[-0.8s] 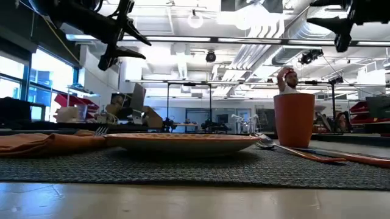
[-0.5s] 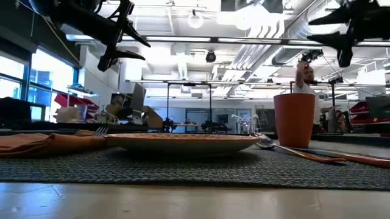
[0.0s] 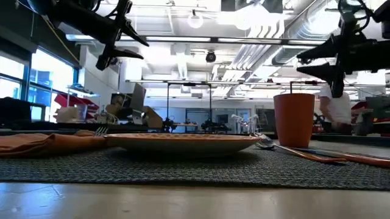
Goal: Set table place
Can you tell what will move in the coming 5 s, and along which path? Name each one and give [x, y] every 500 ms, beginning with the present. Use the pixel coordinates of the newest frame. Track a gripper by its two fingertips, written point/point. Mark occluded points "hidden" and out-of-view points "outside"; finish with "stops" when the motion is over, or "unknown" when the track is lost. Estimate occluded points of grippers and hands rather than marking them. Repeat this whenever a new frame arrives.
left gripper: [149, 46]/[144, 58] [136, 46]/[133, 54] [107, 46]/[107, 49] [108, 68]/[107, 70] [108, 70]/[107, 73] [108, 66]/[108, 69] stops

